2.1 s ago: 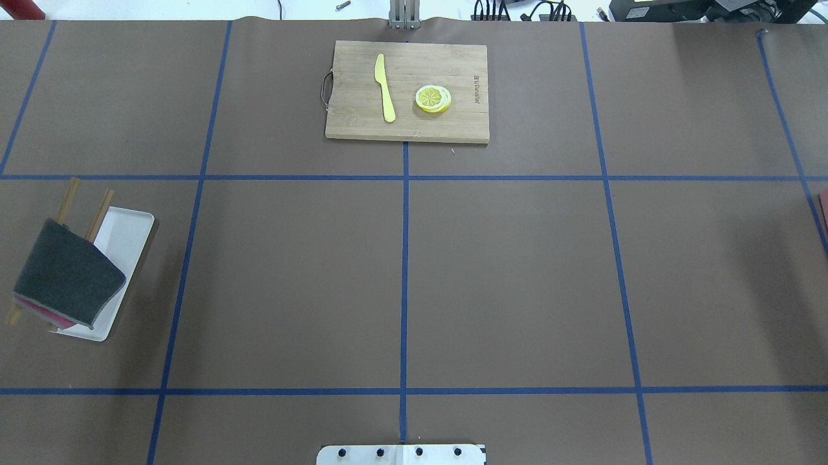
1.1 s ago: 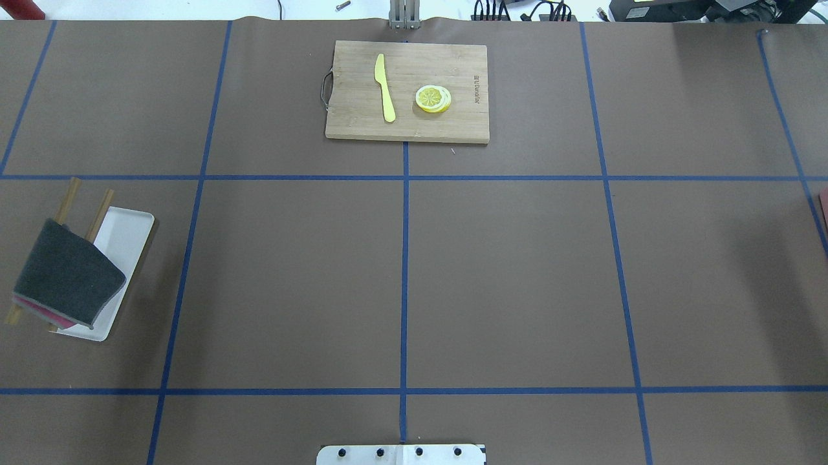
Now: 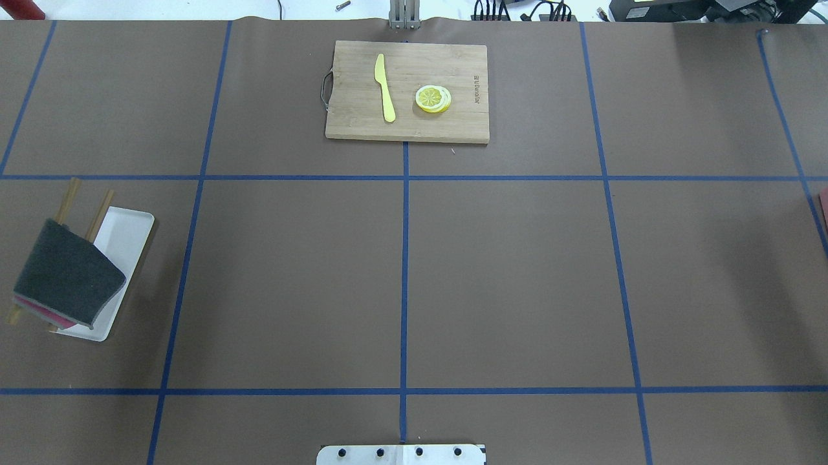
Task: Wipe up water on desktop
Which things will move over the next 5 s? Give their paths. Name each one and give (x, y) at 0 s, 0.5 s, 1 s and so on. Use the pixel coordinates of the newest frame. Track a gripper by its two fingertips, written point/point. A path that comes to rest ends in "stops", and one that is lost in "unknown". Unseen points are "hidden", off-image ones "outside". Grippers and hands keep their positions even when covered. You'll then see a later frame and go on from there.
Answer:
grey and pink cloth: (67, 275) (67, 275) (67, 275) (67, 275) (67, 275) (67, 275) (67, 275) (69, 274) (75, 258) (81, 242) (87, 225)
robot's left gripper: outside outside outside outside outside/(14, 231) (17, 231)/(42, 236) (35, 234)/(51, 238) (44, 236)/(48, 237) (46, 234)/(47, 235) (48, 223)/(49, 223) (66, 196)/(68, 196)

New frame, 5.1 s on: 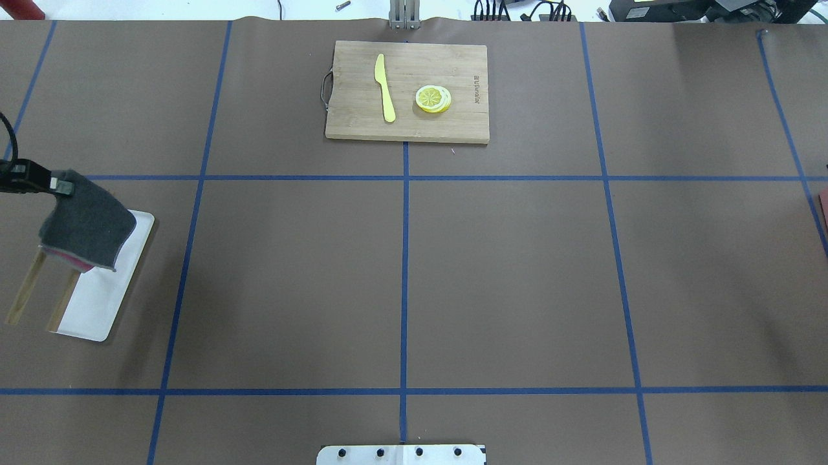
grey and pink cloth: (88, 223) (180, 190) (271, 157) (346, 136) (401, 128) (442, 126) (461, 142) (462, 150) (460, 159) (465, 176) (490, 169)
robot's left gripper: (71, 190)/(72, 190) (126, 138)/(127, 137) (232, 110)/(232, 108) (336, 119)/(337, 118) (378, 105)/(378, 103) (419, 93)/(420, 90) (436, 115)/(436, 113) (441, 127)/(441, 124) (433, 129)/(434, 127) (397, 160)/(408, 126) (333, 192)/(366, 146)
robot's right gripper: outside (753, 155)/(804, 134) (669, 151)/(713, 122) (616, 158)/(654, 127) (547, 183)/(585, 149) (503, 200)/(540, 165) (475, 210)/(510, 176) (474, 201)/(499, 178) (490, 189)/(492, 188) (493, 186)/(495, 184) (510, 161)/(512, 159)

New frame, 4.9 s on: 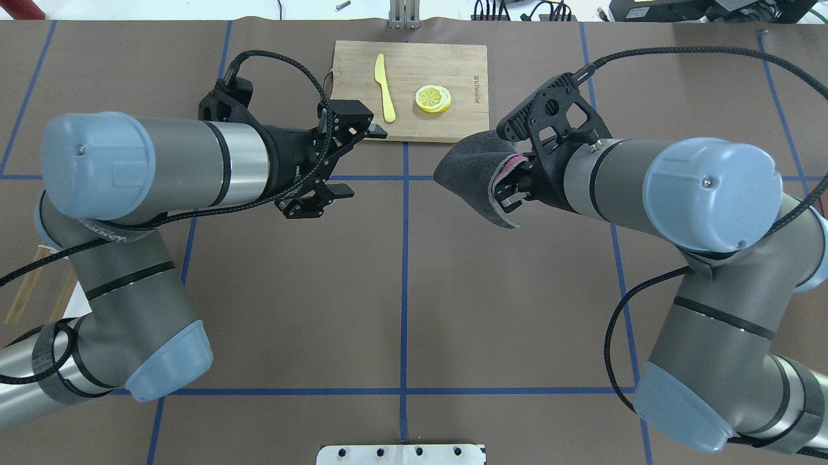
grey and pink cloth: (480, 174) (539, 146) (615, 140) (694, 154) (745, 181) (765, 203) (698, 199) (641, 206) (622, 217) (618, 229) (614, 240)
robot's left gripper: (347, 188)/(378, 137) (246, 200)/(291, 177) (88, 187)/(140, 186) outside outside outside stops
robot's right gripper: (505, 166)/(507, 165) (561, 137)/(563, 136) (643, 135)/(645, 134) (726, 145)/(728, 144) (778, 175)/(780, 174) (804, 197)/(806, 196) (736, 190)/(738, 188) (660, 199)/(662, 197) (573, 206)/(575, 205) (533, 215)/(535, 214) (627, 240)/(628, 239)

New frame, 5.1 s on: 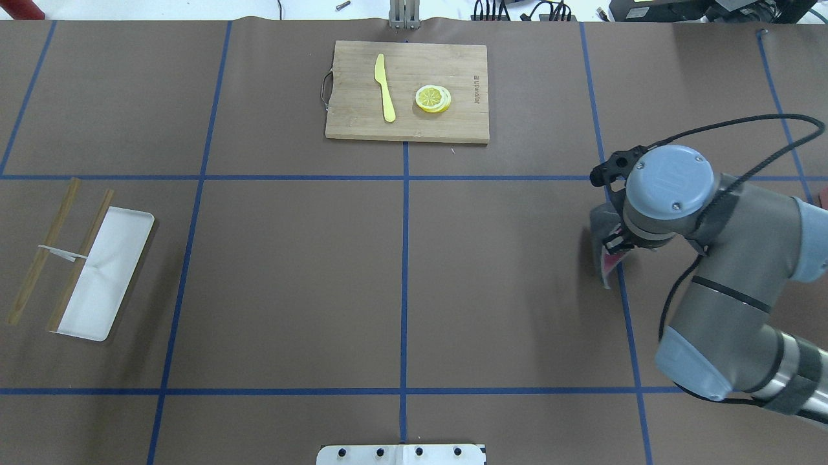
grey and pink cloth: (613, 242) (685, 254) (630, 252) (539, 264) (531, 277) (604, 280) (690, 287) (667, 288) (590, 289) (499, 287) (529, 227)
robot's right gripper: (642, 243)/(644, 242) (755, 260)/(757, 259) (656, 251)/(658, 250) (540, 266)/(542, 265) (542, 285)/(544, 285) (648, 283)/(650, 283) (761, 287)/(763, 286) (721, 282)/(723, 280) (612, 303)/(614, 302) (507, 304)/(509, 303) (537, 228)/(539, 227)

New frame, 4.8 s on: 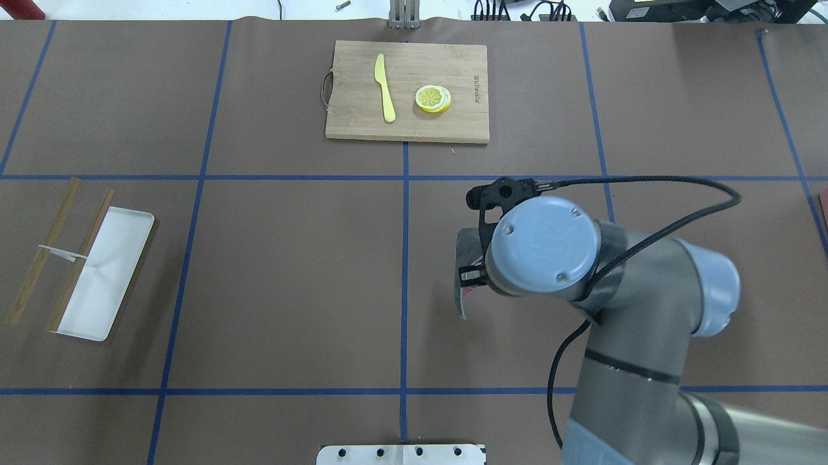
grey and pink cloth: (477, 269) (590, 177) (775, 171) hidden hidden hidden hidden hidden hidden hidden hidden
robot's right gripper: (501, 276)/(503, 275) (613, 182)/(615, 181) (810, 175)/(812, 174) outside outside outside outside outside outside outside outside

